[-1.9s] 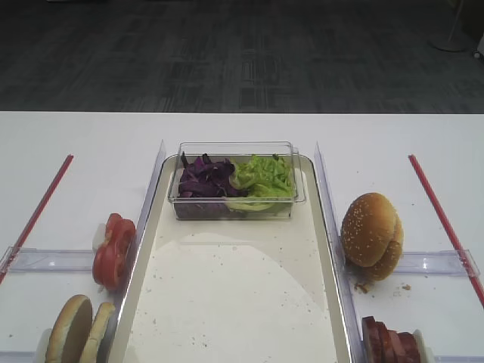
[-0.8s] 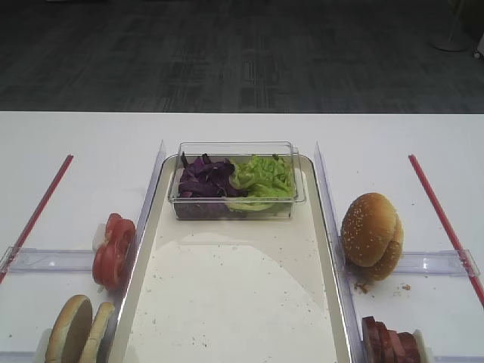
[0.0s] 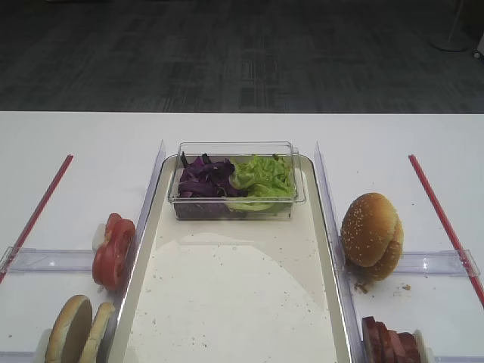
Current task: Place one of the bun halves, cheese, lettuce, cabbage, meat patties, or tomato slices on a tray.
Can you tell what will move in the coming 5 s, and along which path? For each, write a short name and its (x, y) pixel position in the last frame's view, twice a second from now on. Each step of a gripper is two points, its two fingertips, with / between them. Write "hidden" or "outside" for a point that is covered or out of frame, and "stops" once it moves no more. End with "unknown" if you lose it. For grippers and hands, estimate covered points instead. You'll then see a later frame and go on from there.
robot's left gripper: outside outside outside outside outside/(47, 301) (8, 332)/(77, 332) (60, 342)/(127, 345) (85, 324)/(148, 330) (81, 316)/(143, 321) (93, 327)/(153, 333) (96, 329)/(154, 337)

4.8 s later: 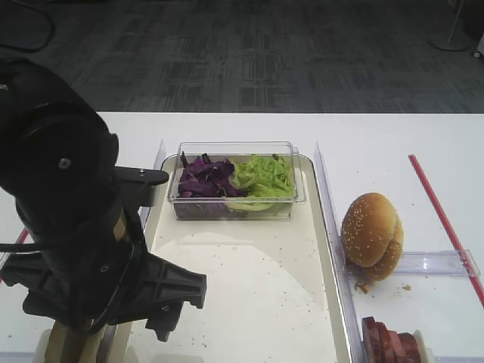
pale flat bun half: (95, 340) (94, 340) (93, 340) (93, 340) (92, 340) (90, 339) (88, 337) (90, 324) (97, 292) (108, 259) (105, 242)
golden-brown plain bun half: (69, 335) (66, 336) (63, 337) (62, 337) (63, 337) (64, 336) (66, 336) (71, 335) (80, 337) (91, 342) (95, 343)
robot's left gripper: (95, 325)/(154, 331) (92, 336)/(148, 343) (94, 332)/(150, 336) (88, 331)/(131, 335) (90, 331)/(114, 334) (95, 331)/(103, 332) (94, 331)/(99, 331) (97, 313)/(101, 313) (94, 274)/(98, 275) (112, 230)/(116, 230) (110, 224)/(113, 225)

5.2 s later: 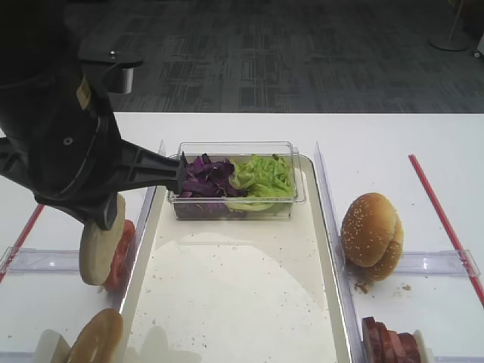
pale flat bun half: (102, 239) (105, 237) (136, 213) (188, 221) (210, 229) (233, 236) (237, 248) (235, 261) (224, 273) (223, 282) (223, 282)
robot's left gripper: (100, 218)/(104, 219) (106, 218)/(109, 218) (138, 197)/(141, 197) (191, 204)/(194, 204) (236, 194)/(239, 194) (234, 217)/(237, 216) (244, 251)/(246, 251) (238, 249)/(242, 248) (203, 253)/(244, 250) (195, 255)/(242, 253) (195, 254)/(242, 252)

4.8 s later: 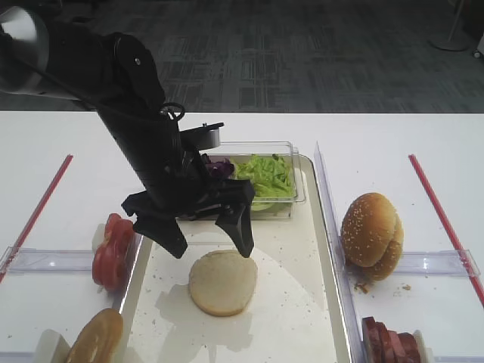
robot's left gripper: (195, 255)/(242, 253) (201, 228)/(249, 225) (198, 187)/(248, 183) (124, 184)/(174, 197) (84, 170)/(135, 178) outside/(42, 157) outside/(19, 157) outside outside outside outside

